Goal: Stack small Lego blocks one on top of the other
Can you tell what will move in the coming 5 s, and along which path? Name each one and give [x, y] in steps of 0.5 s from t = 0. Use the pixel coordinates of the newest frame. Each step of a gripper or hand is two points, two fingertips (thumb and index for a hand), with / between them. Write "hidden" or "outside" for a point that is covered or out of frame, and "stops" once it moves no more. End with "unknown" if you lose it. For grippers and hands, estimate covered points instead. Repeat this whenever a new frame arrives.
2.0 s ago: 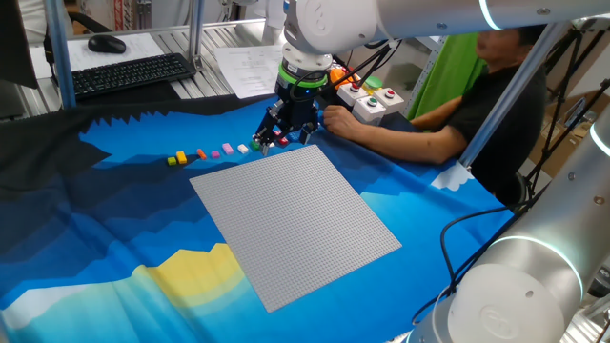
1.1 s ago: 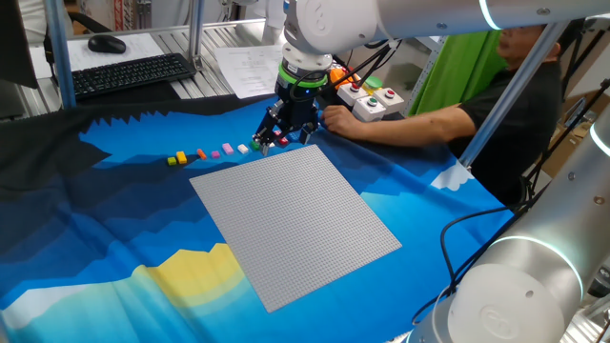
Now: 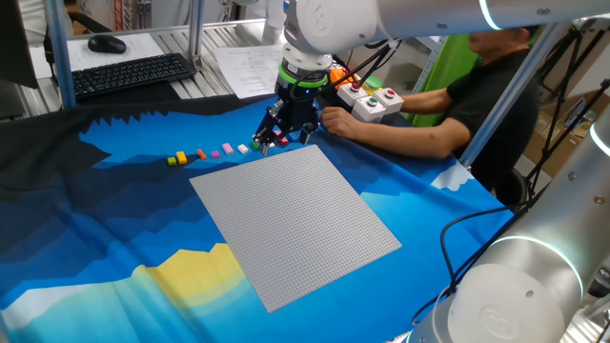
human hand on the right: outside [435, 50]/[436, 43] [435, 54]/[439, 47] [421, 73]/[414, 73] outside outside outside outside outside outside outside
gripper: [262, 154]/[299, 143] [266, 160]/[294, 156] [271, 163]/[280, 162] [274, 162]/[274, 162] [269, 136]/[269, 136] [272, 125]/[272, 125] [276, 128]/[276, 128] [276, 128]/[276, 128] [275, 127]/[275, 127] [275, 117]/[279, 116] [282, 120]/[288, 118]

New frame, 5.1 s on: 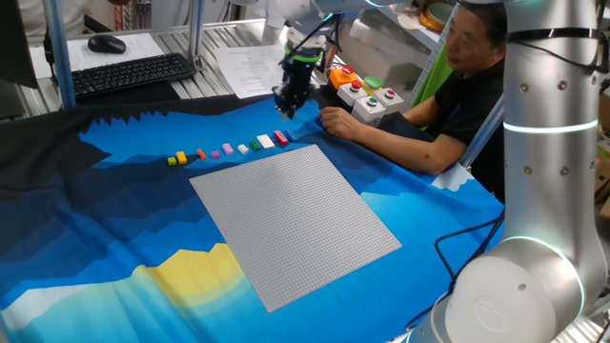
human hand on the left: [325, 111]/[320, 115] [325, 111]/[320, 115] [325, 111]/[320, 115] [325, 111]/[320, 115] [325, 111]/[320, 115] [325, 111]/[320, 115] [325, 111]/[320, 115] [346, 90]/[338, 92] [335, 106]/[330, 111] stops
gripper: [285, 120]/[290, 118] [290, 121]/[294, 119] [291, 119]/[291, 119] [291, 120]/[296, 119] [292, 121]/[298, 120] [295, 122]/[300, 120] [295, 122]/[301, 121] [294, 122]/[302, 121] [291, 124]/[302, 122] [287, 130]/[299, 128] [289, 133]/[295, 132]

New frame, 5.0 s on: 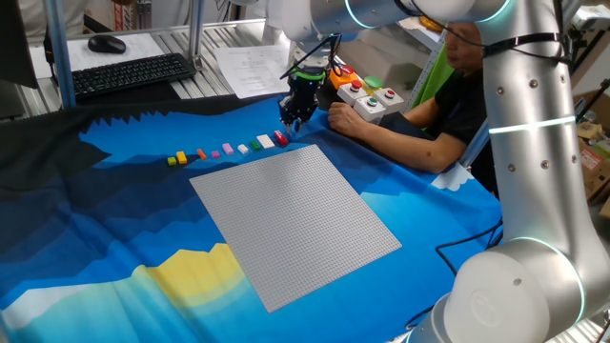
blue Lego brick: [292, 134] [292, 134] [291, 134] [291, 133] [291, 138] [292, 153] [293, 163] stops
human hand on the left: [335, 106]/[329, 111] [335, 106]/[329, 111] [335, 106]/[329, 111] [335, 106]/[329, 111] [335, 106]/[329, 111] [332, 107]/[326, 114] [323, 115]/[315, 129] [320, 124]/[311, 145] stops
gripper: [289, 133]/[295, 132] [286, 134]/[297, 132] [289, 134]/[293, 133] [287, 129]/[291, 128] [286, 137]/[290, 137] [288, 153]/[292, 152] [290, 163]/[294, 162] stops

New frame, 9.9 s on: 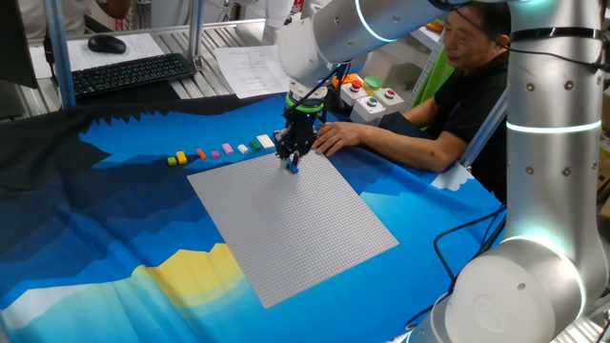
gripper: [286, 167]/[292, 165] [284, 166]/[296, 164] [288, 164]/[296, 163] [294, 162]/[294, 162] [296, 166]/[296, 166] [295, 161]/[295, 161] [293, 163]/[293, 163] [292, 163]/[292, 163] [290, 165]/[290, 165] [288, 157]/[288, 157] [283, 143]/[286, 142]

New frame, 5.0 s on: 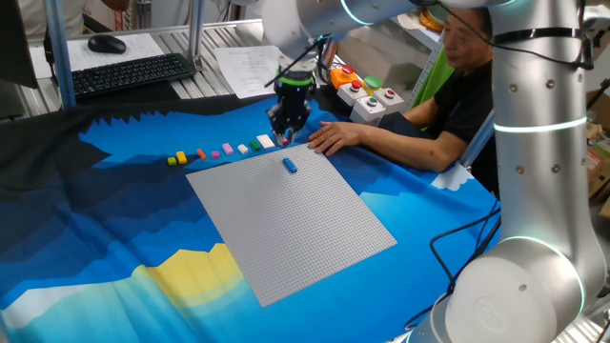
red Lego brick: [281, 138] [282, 139] [282, 141] [249, 155] [234, 164] [231, 171] stops
human hand on the left: [319, 124]/[308, 144] [309, 130]/[299, 141] [288, 138]/[282, 144] [259, 151]/[251, 158] [253, 162]/[246, 169] [274, 168]/[269, 174] [317, 139]/[312, 146] [324, 135]/[319, 141] [323, 136]/[316, 146] stops
gripper: [283, 143]/[286, 142] [276, 135]/[288, 133] [278, 138]/[290, 136] [278, 138]/[289, 136] [273, 140]/[286, 138] [270, 144]/[283, 143] [274, 148]/[281, 148] [272, 149]/[284, 146] [271, 149]/[284, 145] [263, 152]/[276, 151] [246, 160]/[260, 159]

